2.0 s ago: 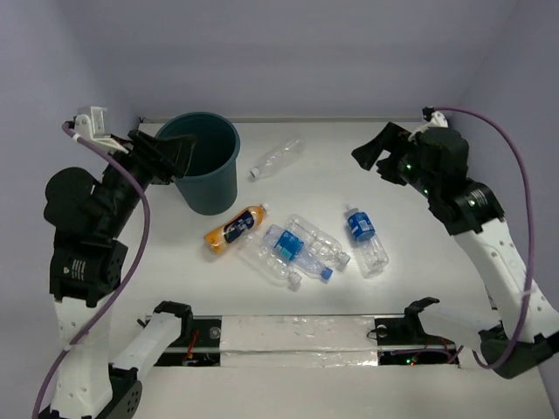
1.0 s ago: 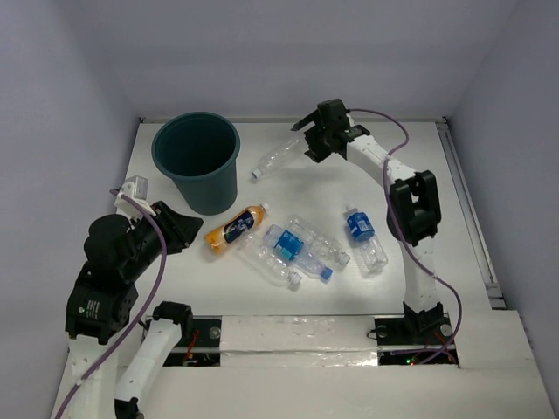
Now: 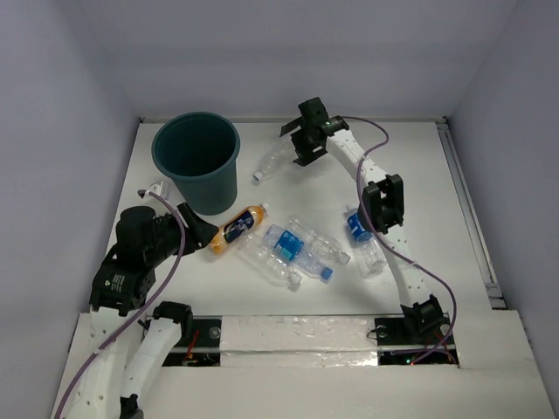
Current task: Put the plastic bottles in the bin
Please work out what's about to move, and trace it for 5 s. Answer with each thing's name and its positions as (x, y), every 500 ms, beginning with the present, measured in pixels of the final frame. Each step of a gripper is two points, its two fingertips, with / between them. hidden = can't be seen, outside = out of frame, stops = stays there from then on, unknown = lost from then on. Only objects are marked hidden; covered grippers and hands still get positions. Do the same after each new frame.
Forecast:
small clear bottle with white cap: (278, 159) (277, 161) (282, 169) (296, 179) (301, 170) (282, 133) (231, 109) (211, 153) (209, 152) (219, 154) (201, 154)
left gripper: (218, 227)/(216, 232) (219, 223)/(218, 228) (228, 216)/(226, 222) (228, 216)/(226, 221) (226, 217)/(224, 223) (227, 222)/(226, 229) (227, 224)/(227, 233) (225, 218)/(229, 236) (239, 210)/(252, 227) (250, 212)/(266, 229) (248, 211)/(273, 226)
right gripper: (280, 136)/(293, 161) (282, 144)/(291, 163) (292, 156)/(303, 172) (298, 149)/(318, 170) (303, 149)/(320, 165) (287, 110)/(297, 124) (230, 88)/(237, 104) (217, 112)/(234, 120) (285, 135)/(294, 153) (337, 205)/(348, 221) (348, 215)/(358, 231)

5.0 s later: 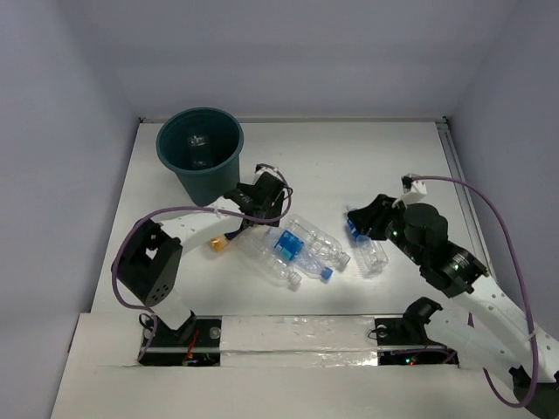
orange bottle with dark label: (235, 229) (235, 229) (235, 231) (234, 209) (219, 148) (196, 115) (205, 139) (213, 147) stops
blue-label bottle with white cap: (366, 241) (366, 241) (366, 241) (366, 241) (366, 241) (368, 220) (358, 163) (266, 109) (217, 116) (200, 136) (189, 138)
left gripper: (248, 211)/(273, 226) (246, 209)/(270, 224) (245, 212)/(266, 226) (241, 193)/(262, 205) (216, 117)/(241, 136) (179, 59)/(210, 85) (169, 77)/(206, 93) (184, 139)/(195, 146) (227, 235)/(221, 243) (247, 248)/(228, 268) (261, 245)/(242, 267)
right gripper: (348, 215)/(358, 231) (347, 225)/(366, 242) (350, 225)/(368, 236) (351, 217)/(370, 221) (348, 221)/(370, 222) (355, 205)/(377, 209) (345, 147)/(368, 157) (254, 91)/(277, 103) (207, 93)/(229, 107) (218, 120)/(240, 135) (275, 172)/(292, 187)

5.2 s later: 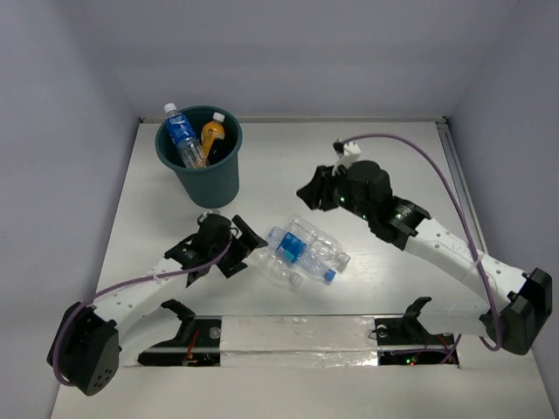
clear bottle with white cap: (269, 260) (269, 265) (259, 261) (228, 194) (176, 125) (198, 149) (205, 156) (204, 159) stops
ribbed clear bottle with white cap: (317, 241) (317, 241) (317, 243) (320, 239) (326, 229) (307, 173) (254, 123) (221, 123) (222, 142) stops
left gripper: (266, 244)/(247, 266) (264, 243)/(245, 263) (254, 239)/(238, 254) (227, 170)/(209, 184) (179, 102)/(160, 111) (191, 127)/(163, 139) (197, 119)/(166, 134) (195, 127)/(170, 140) (191, 152)/(175, 160) (207, 171)/(200, 182) (218, 178)/(214, 187)
right gripper: (297, 193)/(313, 208) (312, 229)/(335, 228) (298, 232)/(321, 227) (302, 223)/(323, 219) (309, 209)/(329, 210) (293, 151)/(313, 156) (244, 96)/(264, 107) (212, 99)/(230, 110) (206, 126)/(225, 135) (253, 123)/(269, 139) (276, 184)/(294, 188)

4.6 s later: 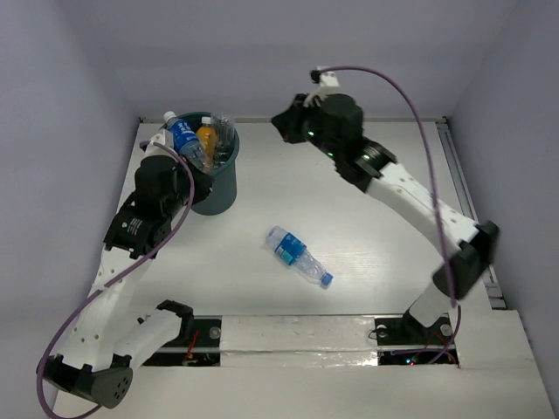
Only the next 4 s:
blue-label bottle with blue cap: (298, 256) (298, 256) (296, 254) (262, 186) (219, 111) (208, 109) (211, 130) (217, 144) (220, 147)
left gripper: (213, 178)/(210, 189) (220, 177)/(216, 186) (219, 164)/(214, 176) (214, 146)/(208, 161) (209, 138)/(202, 154) (206, 144)/(200, 160) (203, 151)/(199, 168) stops
right gripper: (272, 120)/(286, 139) (278, 207)/(297, 206) (277, 239)/(295, 231) (245, 160)/(265, 161) (214, 78)/(233, 93) (209, 79)/(222, 100) (204, 114)/(220, 125) (198, 138)/(219, 142) (276, 158)/(290, 166)

